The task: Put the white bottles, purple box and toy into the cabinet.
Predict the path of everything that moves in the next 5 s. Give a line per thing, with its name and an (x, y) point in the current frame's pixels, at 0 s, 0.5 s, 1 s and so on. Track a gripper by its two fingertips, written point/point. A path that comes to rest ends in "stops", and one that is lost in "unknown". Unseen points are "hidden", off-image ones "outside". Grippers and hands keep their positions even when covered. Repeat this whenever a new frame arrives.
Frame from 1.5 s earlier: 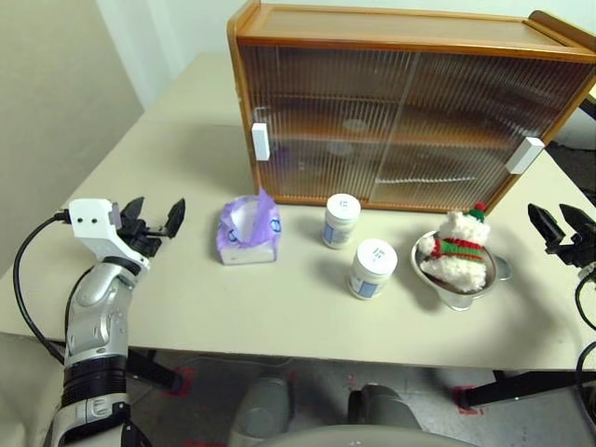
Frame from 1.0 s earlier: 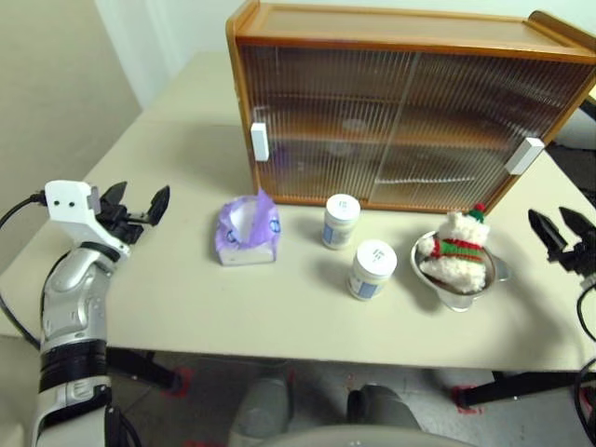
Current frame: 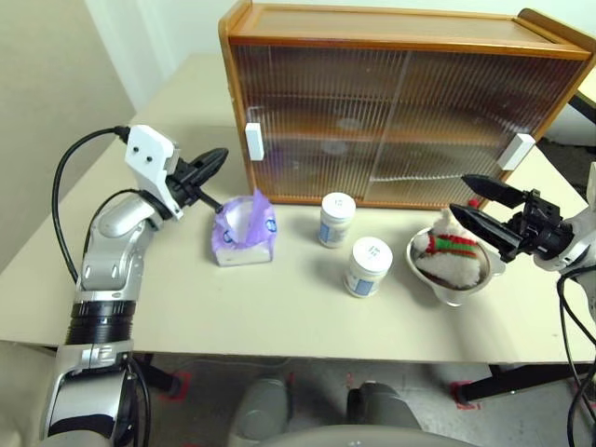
ribbed glass sliding door with white handle: (317, 126) (332, 126) (346, 127) (366, 126) (381, 124) (395, 123) (409, 125) (413, 125) (417, 126) (424, 128) (433, 129)
purple tissue pack: (244, 232) (241, 233) (238, 234) (233, 236) (225, 239) (218, 241) (228, 237) (232, 235) (237, 230) (235, 186) (272, 133)
white bottle with blue label: (336, 220) (333, 219) (330, 219) (324, 219) (317, 219) (310, 219) (320, 218) (323, 218) (326, 219) (330, 219) (336, 219)
white bottle with blue label: (368, 267) (365, 266) (362, 264) (357, 264) (351, 263) (345, 262) (354, 263) (356, 264) (359, 264) (362, 265) (368, 266)
left gripper: (223, 148)/(228, 150) (249, 147)/(253, 149) (274, 146)/(277, 149) (282, 144)/(285, 147) (282, 148)/(286, 151) (282, 152)/(286, 156) (188, 202)/(209, 210) (222, 241)/(226, 238) (219, 235)/(222, 226) (210, 196)/(213, 189) (250, 143)/(251, 137)
right gripper: (449, 205)/(461, 177) (440, 207)/(453, 178) (432, 209)/(445, 180) (430, 208)/(443, 179) (429, 208)/(441, 178) (426, 208)/(439, 177) (409, 210)/(418, 177) (404, 214)/(413, 182) (399, 217)/(407, 184) (399, 213)/(408, 181) (399, 193)/(412, 164)

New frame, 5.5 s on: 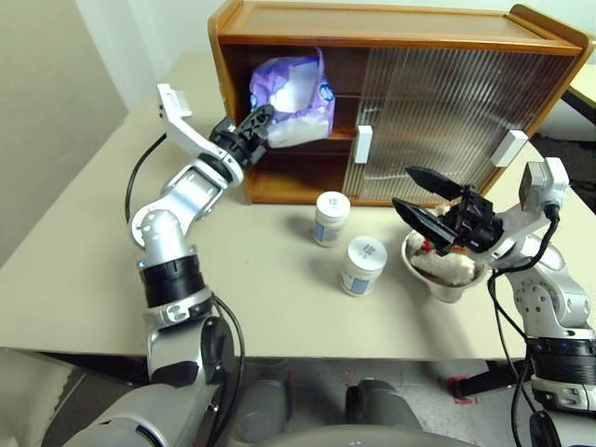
ribbed glass sliding door with white handle: (426, 128) (428, 128) (417, 125) (422, 127) (420, 126) (414, 125) (408, 125) (412, 125) (416, 125) stops
purple tissue pack: (292, 101) (292, 94) (299, 104) (304, 105) (303, 104) (291, 100) (279, 96) (285, 96) stops
white bottle with blue label: (331, 219) (333, 219) (325, 219) (329, 219) (327, 219) (323, 219) (319, 219) (322, 219) (324, 219) (322, 217) (309, 199)
left gripper: (273, 113)/(273, 105) (277, 103)/(276, 96) (287, 101)/(291, 87) (288, 140)/(293, 140) (298, 123)/(303, 125) (296, 130)/(305, 135) (293, 138)/(308, 144) (293, 177)/(315, 194) (304, 208)/(326, 232) (311, 217)/(333, 239) (301, 202)/(324, 217)
right gripper: (392, 198)/(405, 169) (386, 199)/(399, 168) (379, 204)/(392, 170) (375, 199)/(388, 167) (375, 197)/(388, 168) (378, 200)/(392, 169) (381, 202)/(396, 170) (382, 203)/(395, 171) (382, 204)/(397, 172) stops

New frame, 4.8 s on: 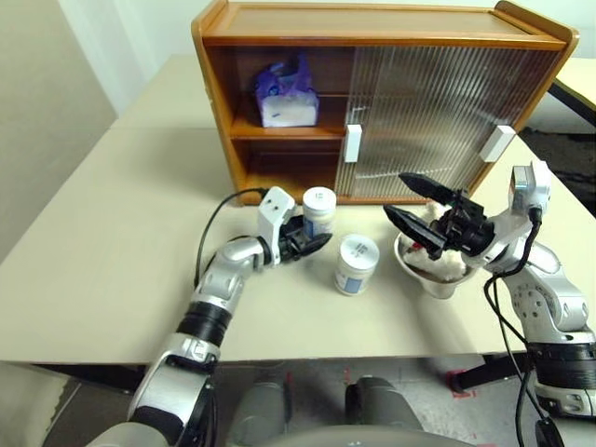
white bottle with blue label: (319, 215) (294, 175) (292, 165) (296, 165) (297, 165) (298, 164) (298, 164) (297, 164) (298, 163) (300, 162) (304, 160)
left gripper: (312, 217)/(332, 235) (284, 181)/(310, 191) (280, 172)/(306, 179) (283, 171)/(308, 179) (282, 170)/(312, 177) (280, 174)/(309, 182) (275, 170)/(300, 177) (273, 168)/(285, 171) (276, 167)/(282, 169) (280, 165)/(285, 167) (288, 168)/(294, 170)
right gripper: (383, 206)/(399, 175) (384, 207)/(399, 177) (386, 210)/(402, 180) (386, 212)/(403, 182) (389, 211)/(406, 181) (386, 212)/(402, 181) (382, 215)/(397, 184) (379, 218)/(394, 187) stops

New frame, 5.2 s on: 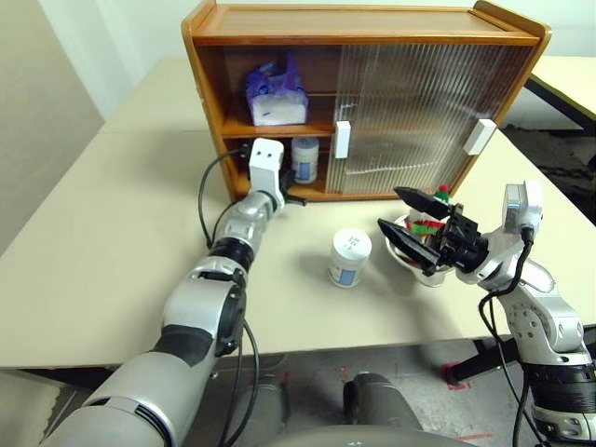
purple tissue pack: (277, 95) (278, 95) (273, 95) (267, 96) (266, 96) (266, 96) (267, 96) (272, 95) (278, 95) stops
left gripper: (290, 169)/(295, 170) (285, 161)/(291, 163) (296, 163)/(302, 165) (308, 165)/(313, 167) (306, 166)/(311, 168) (308, 169)/(313, 170) (303, 186)/(308, 196) (289, 226)/(294, 256) (310, 244)/(316, 287) (334, 246)/(346, 286) (343, 252)/(354, 283)
right gripper: (377, 219)/(393, 188) (375, 218)/(391, 188) (376, 218)/(393, 188) (376, 219)/(395, 188) (376, 219)/(395, 189) (375, 222)/(394, 191) (380, 222)/(398, 191) (392, 223)/(407, 192) stops

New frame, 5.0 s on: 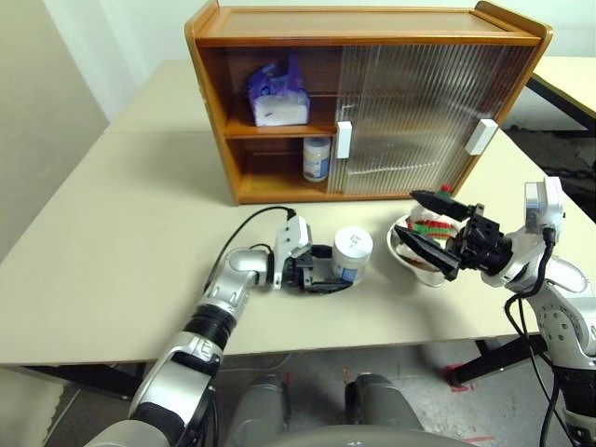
white bottle with blue label: (351, 256) (310, 197) (288, 172) (281, 167) (280, 164) (280, 163) (281, 163) (284, 162) (283, 161) (280, 160) (287, 161)
left gripper: (343, 252)/(354, 283) (301, 198)/(323, 217) (276, 179)/(302, 189) (269, 175)/(295, 182) (268, 173)/(294, 179) (264, 172)/(297, 180) (268, 175)/(297, 182) (280, 177)/(290, 180) (279, 175)/(286, 176) (287, 172)/(292, 174) (330, 153)/(346, 181)
right gripper: (394, 225)/(410, 193) (392, 225)/(408, 193) (386, 222)/(401, 190) stops

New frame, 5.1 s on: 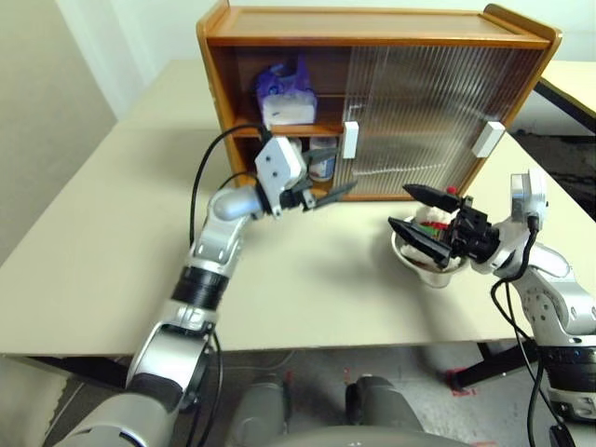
ribbed glass sliding door with white handle: (411, 123) (407, 121) (403, 120) (389, 120) (361, 122) (327, 124) (286, 126) (282, 125) (294, 123) (302, 122) (301, 122)
purple tissue pack: (286, 95) (280, 94) (276, 94) (271, 95) (261, 97) (260, 98) (259, 99) (269, 96) (282, 94) (291, 92) (290, 92)
white bottle with blue label: (322, 158) (318, 157) (314, 157) (310, 157) (302, 159) (302, 159) (301, 160) (309, 159) (320, 158) (327, 158) (326, 158)
white bottle with blue label: (289, 161) (283, 160) (279, 160) (276, 161) (268, 162) (267, 163) (267, 164) (275, 162) (285, 161) (293, 160) (292, 160)
left gripper: (339, 149)/(358, 183) (378, 153)/(383, 156) (359, 129)/(364, 131) (339, 129)/(344, 131) (310, 125)/(315, 127) (274, 131)/(279, 133) (234, 141)/(239, 143) (235, 141)/(247, 144) (244, 168)/(262, 186) (247, 206)/(268, 243) (253, 215)/(275, 252)
right gripper: (387, 218)/(402, 186) (390, 219)/(407, 187) (390, 218)/(407, 186) (389, 214)/(406, 183) (389, 216)/(404, 185) (385, 219)/(397, 186) (384, 220)/(395, 186) (384, 216)/(395, 183) (433, 185)/(442, 166) (503, 142)/(508, 142) (524, 131)/(533, 135)

